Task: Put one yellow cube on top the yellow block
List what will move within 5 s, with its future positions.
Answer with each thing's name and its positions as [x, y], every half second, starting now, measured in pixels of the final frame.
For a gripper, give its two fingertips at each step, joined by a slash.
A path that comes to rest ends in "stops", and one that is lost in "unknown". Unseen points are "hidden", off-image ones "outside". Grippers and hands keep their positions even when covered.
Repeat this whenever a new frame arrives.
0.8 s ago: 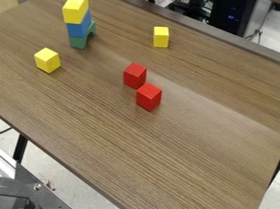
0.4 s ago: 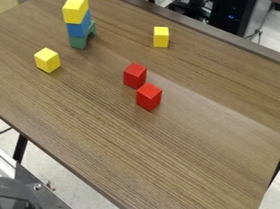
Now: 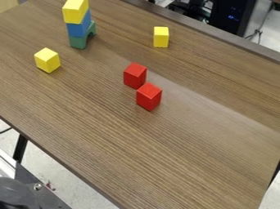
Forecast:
yellow cube: [161, 37] [161, 37] [161, 37] [161, 37] [161, 38] [160, 38] [155, 27] [149, 13] [142, 0] hidden hidden
black robot gripper: outside [126, 17]/[155, 16] [140, 31]/[168, 32] [143, 34]/[172, 35] [147, 35]/[173, 37] [151, 34]/[170, 36] outside outside outside outside outside

